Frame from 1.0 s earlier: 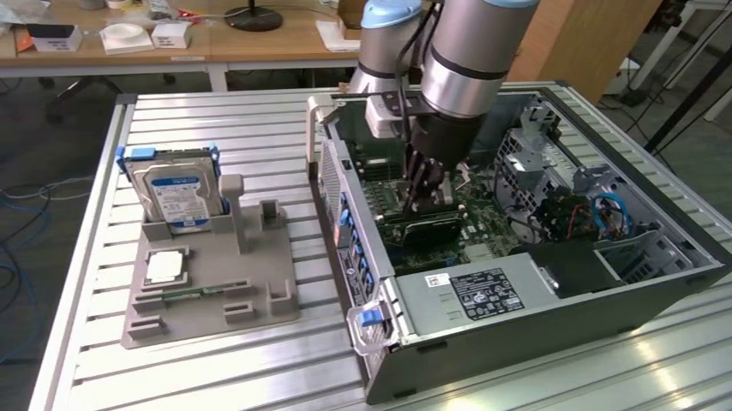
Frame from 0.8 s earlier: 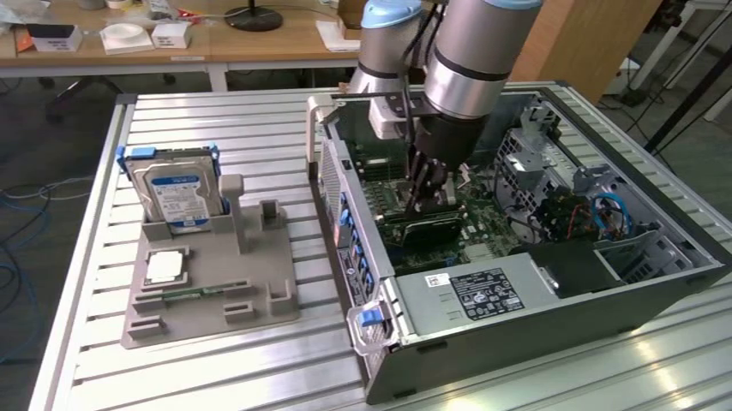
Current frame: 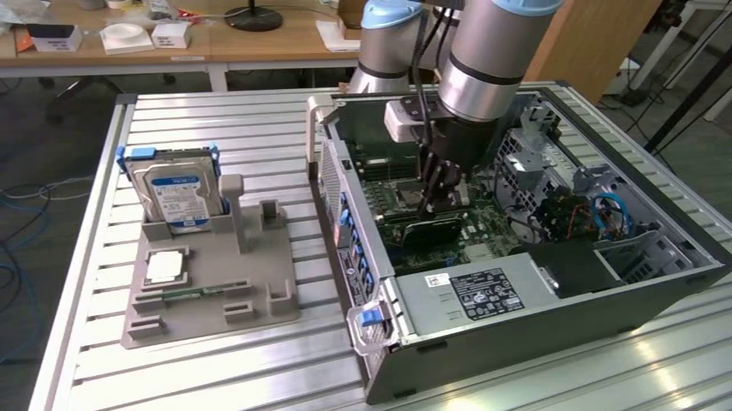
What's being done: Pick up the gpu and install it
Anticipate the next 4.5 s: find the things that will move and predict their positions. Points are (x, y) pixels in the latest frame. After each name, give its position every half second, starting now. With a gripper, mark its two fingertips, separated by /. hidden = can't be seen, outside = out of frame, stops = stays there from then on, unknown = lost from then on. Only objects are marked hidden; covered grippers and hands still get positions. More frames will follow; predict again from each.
gripper: (424, 218)/(424, 218) (424, 218)/(425, 218) (427, 220)/(427, 220) (432, 221)/(432, 221) (432, 223)/(432, 223) (431, 224)/(431, 224) (431, 225)/(431, 226) (431, 225)/(431, 225) (434, 215)/(434, 216) (437, 206)/(438, 206)

